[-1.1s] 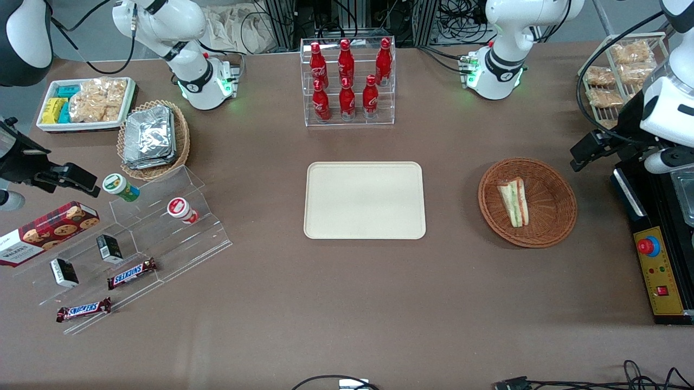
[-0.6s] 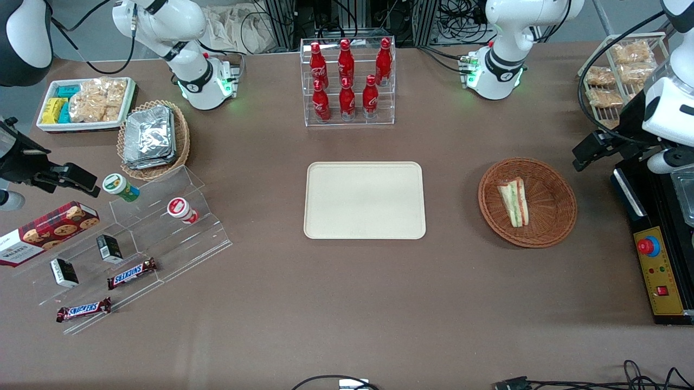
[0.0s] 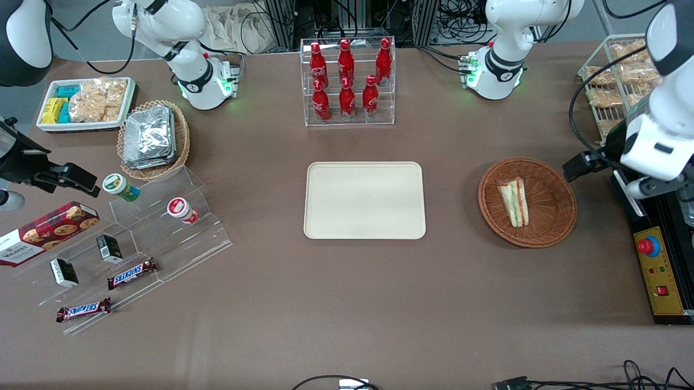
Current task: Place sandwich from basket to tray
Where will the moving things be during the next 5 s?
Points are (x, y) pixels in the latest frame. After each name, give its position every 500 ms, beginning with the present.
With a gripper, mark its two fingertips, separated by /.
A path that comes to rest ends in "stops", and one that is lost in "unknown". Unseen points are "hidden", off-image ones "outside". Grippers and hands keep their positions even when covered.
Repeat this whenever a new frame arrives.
wrapped triangular sandwich: (514, 202) (514, 202) (514, 202) (514, 202) (526, 198) (541, 195) (565, 189) (592, 183) (510, 186) (435, 187) (413, 203)
gripper: (568, 177)/(610, 166) (531, 194)/(567, 184) (508, 194)/(538, 186) (501, 194)/(528, 187) (507, 195)/(522, 191) (519, 193)/(526, 191) (565, 176)/(571, 175) (595, 170)/(602, 168) (499, 164)/(506, 164) (425, 166)/(431, 166) (409, 191)/(415, 190)

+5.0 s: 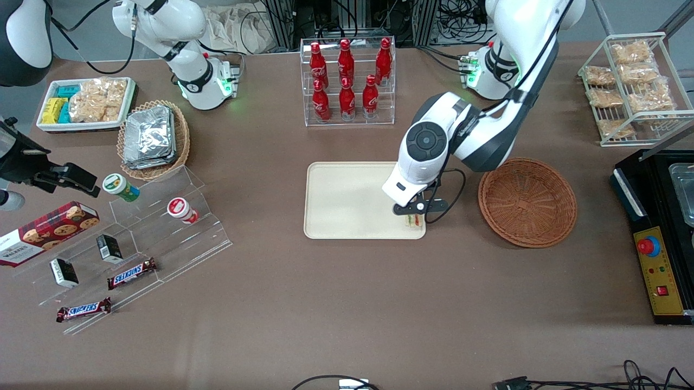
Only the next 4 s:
gripper: (409, 191)/(415, 190) (406, 195)/(410, 195) (403, 197)/(415, 196) (403, 195)/(434, 192) (456, 203)/(495, 198) (543, 198)/(586, 193) (571, 175)/(613, 168) (568, 164)/(610, 157) (573, 164)/(615, 156)

